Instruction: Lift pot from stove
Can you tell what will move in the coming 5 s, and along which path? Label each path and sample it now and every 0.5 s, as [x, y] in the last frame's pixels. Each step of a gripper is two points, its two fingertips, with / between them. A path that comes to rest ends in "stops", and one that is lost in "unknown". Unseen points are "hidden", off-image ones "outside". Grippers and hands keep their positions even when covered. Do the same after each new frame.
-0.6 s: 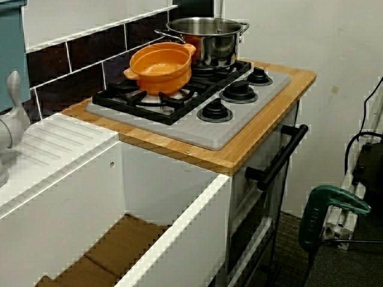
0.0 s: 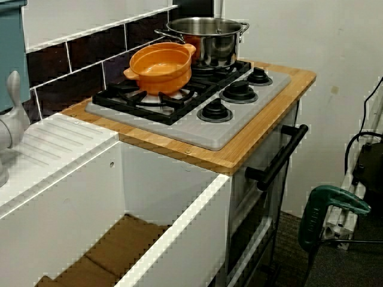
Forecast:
orange pot: [160, 68] [160, 68] [160, 68] [160, 68] [160, 68] [160, 68] [158, 66] [157, 58] [167, 33] [176, 7] hidden
black robot gripper: outside outside [162, 40]/[198, 44] [163, 47]/[200, 51] [166, 58]/[202, 63] [167, 70]/[203, 74] [172, 70]/[195, 77] [178, 62]/[190, 72] [187, 39]/[198, 48] [196, 16]/[207, 25] outside

